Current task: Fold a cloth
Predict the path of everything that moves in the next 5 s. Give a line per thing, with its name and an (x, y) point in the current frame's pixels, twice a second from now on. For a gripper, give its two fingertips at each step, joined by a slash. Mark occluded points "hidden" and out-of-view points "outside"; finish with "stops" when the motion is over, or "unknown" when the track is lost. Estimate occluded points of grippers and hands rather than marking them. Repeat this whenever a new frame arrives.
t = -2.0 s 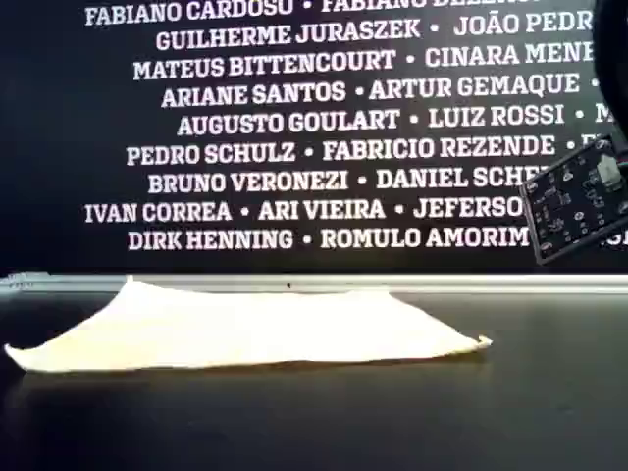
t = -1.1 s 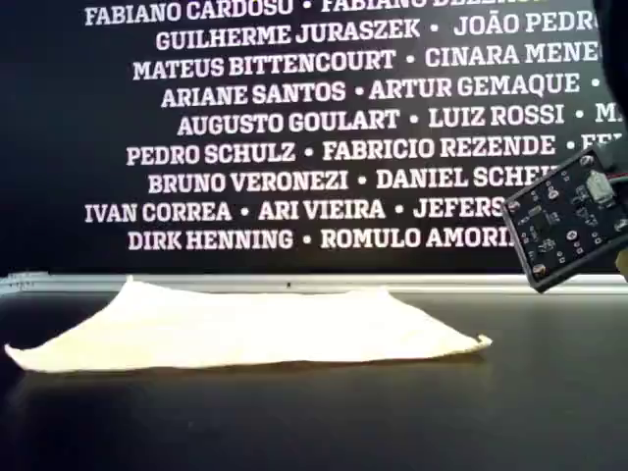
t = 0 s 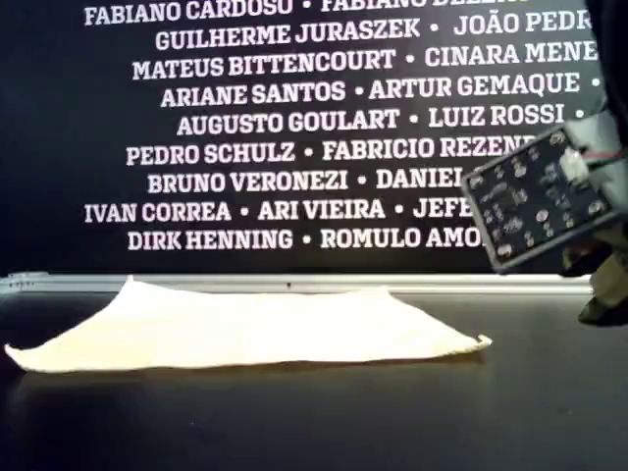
pale yellow cloth: (250, 329) (250, 329) (250, 329) (251, 329) (252, 329) (253, 329) (254, 329) (255, 329) (255, 330) (258, 334) (263, 340)
left gripper: outside outside (8, 373)/(52, 341) (20, 369)/(61, 337) (43, 366)/(87, 330) (56, 363)/(100, 327) (60, 362)/(93, 336) (64, 362)/(85, 346) (60, 362)/(73, 354) (30, 369)/(42, 360) (8, 377)/(22, 361)
right gripper: (581, 320)/(566, 273) (560, 359)/(539, 314) (537, 349)/(514, 309) (490, 362)/(470, 324) (477, 356)/(460, 318) (466, 352)/(449, 315) (464, 352)/(452, 323) (461, 352)/(454, 330) (461, 354)/(457, 338) (473, 368)/(468, 349) (488, 375)/(482, 354)

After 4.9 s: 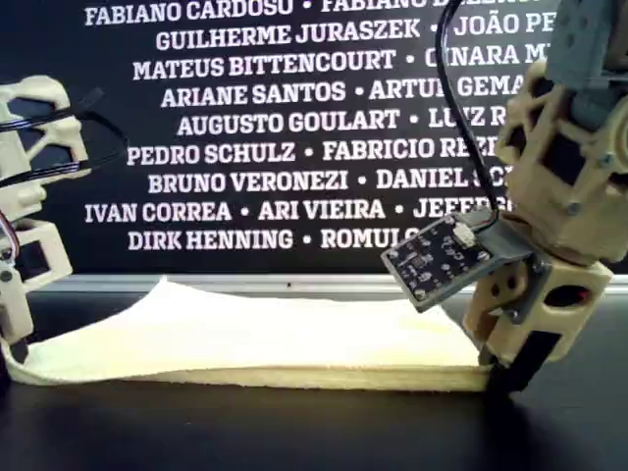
pale yellow cloth: (261, 340) (270, 336) (269, 319) (268, 302) (267, 285) (266, 297) (258, 310) (260, 313) stops
left gripper: (8, 378)/(22, 362) (10, 376)/(25, 357) (53, 332)/(66, 318) (95, 288)/(106, 279) (138, 243)/(146, 239) (144, 266)/(154, 257) (141, 280)/(161, 250) (141, 279)/(164, 239) (101, 154)/(116, 126) outside outside
right gripper: (491, 388)/(484, 365) (479, 326)/(473, 309) (462, 299)/(457, 286) (445, 271)/(440, 263) (429, 244)/(424, 239) (427, 265)/(422, 257) (428, 269)/(421, 249) (428, 263)/(419, 243) (445, 152)/(433, 130) outside outside

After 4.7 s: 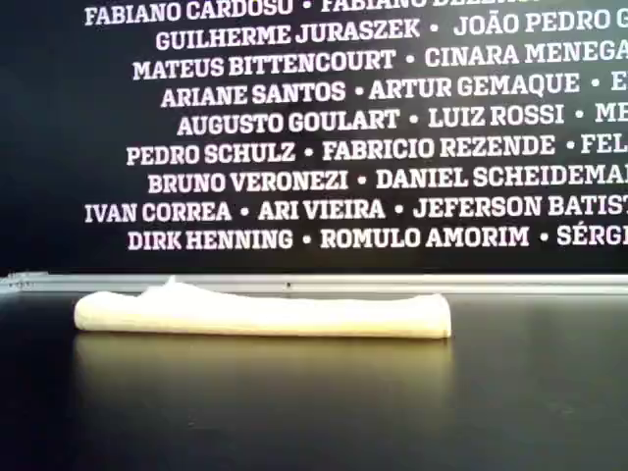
left gripper: outside outside outside outside outside outside (51, 337)/(84, 289) (87, 333)/(114, 281) (104, 331)/(127, 279) (106, 331)/(129, 280) (107, 331)/(124, 295)
right gripper: outside outside (572, 156)/(559, 143) (548, 211)/(537, 192) (525, 266)/(515, 241) (496, 311)/(486, 280) (459, 341)/(447, 304) (441, 341)/(431, 302) (432, 339)/(423, 300) (428, 339)/(417, 301) (425, 337)/(417, 308)

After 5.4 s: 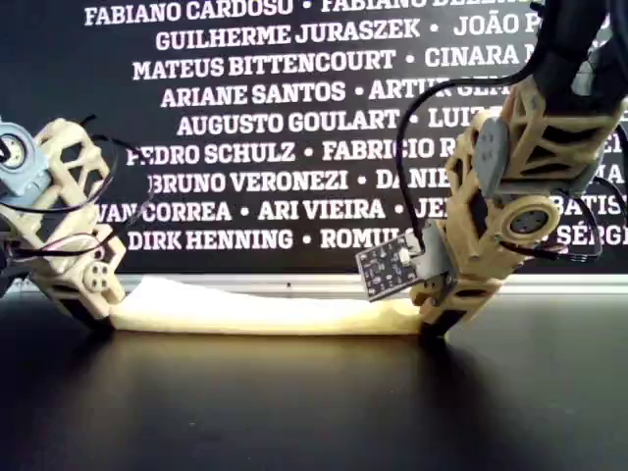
pale yellow cloth: (267, 313) (258, 317) (248, 323) (241, 329) (240, 333) (250, 343) stops
left gripper: (108, 332)/(120, 310) (84, 337)/(97, 313) (51, 348)/(63, 319) (22, 352)/(33, 319) (4, 343)/(16, 308) outside outside outside outside outside outside
right gripper: (423, 336)/(418, 315) (427, 339)/(422, 316) (435, 346)/(429, 319) (446, 350)/(441, 321) (461, 352)/(454, 321) (480, 345)/(466, 307) (496, 274)/(482, 228) (511, 221)/(487, 193) (525, 169)/(493, 157) (500, 262)/(477, 235) (476, 356)/(461, 312)

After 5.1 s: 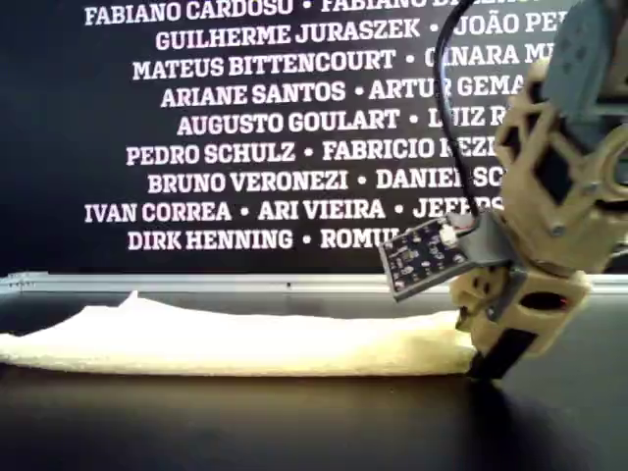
pale yellow cloth: (250, 343) (250, 343) (250, 343) (251, 335) (228, 322) (165, 323) (152, 329) (152, 336) stops
right gripper: (471, 375)/(458, 328) (469, 374)/(461, 336) (469, 371)/(464, 340) (444, 310)/(437, 289) (320, 228)/(312, 216) (114, 239)/(106, 225) (72, 243)/(61, 221) (71, 245)/(56, 215) outside outside outside

